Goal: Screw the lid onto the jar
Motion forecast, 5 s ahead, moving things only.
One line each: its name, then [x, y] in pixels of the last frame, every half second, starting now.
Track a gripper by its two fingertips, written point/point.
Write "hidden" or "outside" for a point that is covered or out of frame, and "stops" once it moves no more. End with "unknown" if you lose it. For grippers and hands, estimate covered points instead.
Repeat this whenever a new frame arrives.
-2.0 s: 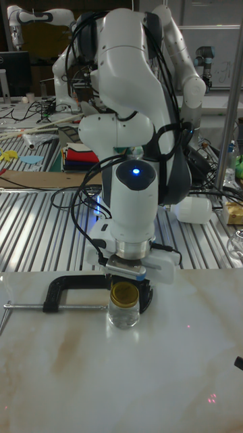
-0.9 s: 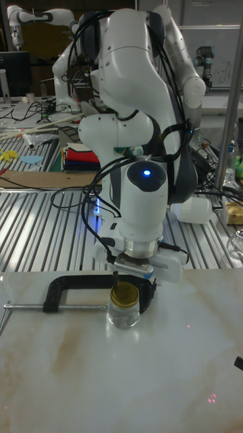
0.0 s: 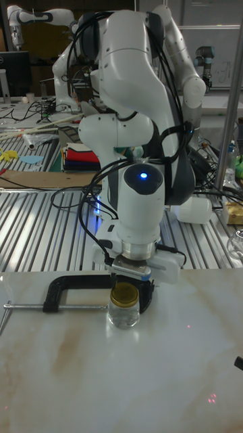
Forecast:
robot gripper: [114, 290]/[149, 299] [113, 291]/[149, 301] [112, 292]/[148, 301] [112, 292]/[148, 301] [112, 292]/[148, 301] [111, 293]/[148, 301] [111, 293]/[148, 301] stops

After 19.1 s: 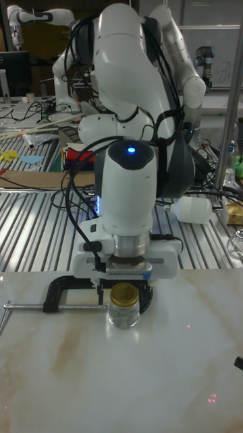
robot gripper: [101, 304]/[145, 304] [103, 305]/[146, 305] [105, 305]/[147, 304] [106, 301]/[146, 301] [107, 298]/[146, 298] [107, 296]/[145, 296] stops

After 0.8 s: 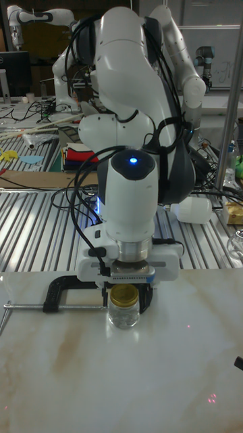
robot gripper: [105, 306]/[147, 306] [106, 303]/[146, 302] [107, 299]/[146, 299] [107, 296]/[145, 296] [107, 296]/[145, 295] [107, 296]/[145, 295] [106, 296]/[144, 295] [106, 296]/[144, 295] [106, 296]/[144, 295] [105, 297]/[143, 296] [105, 298]/[143, 297]

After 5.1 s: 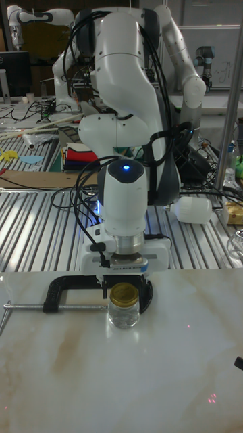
gold metal lid: [124, 294] [124, 294] [124, 294] [123, 294] [123, 294] [124, 294] [124, 294] [125, 292] [126, 290] [127, 288] [127, 287]
clear glass jar: [124, 310] [124, 310] [123, 310] [123, 310] [123, 310] [123, 309] [123, 309] [124, 307] [124, 306] [124, 304] [124, 304]
robot gripper: [105, 298]/[143, 297] [106, 298]/[142, 297] [108, 298]/[140, 297] [109, 298]/[139, 297] [109, 296]/[139, 298] [109, 293]/[138, 300] [109, 291]/[137, 301] [112, 288]/[137, 300] [115, 284]/[136, 299] [118, 281]/[136, 299] [117, 281]/[138, 297]

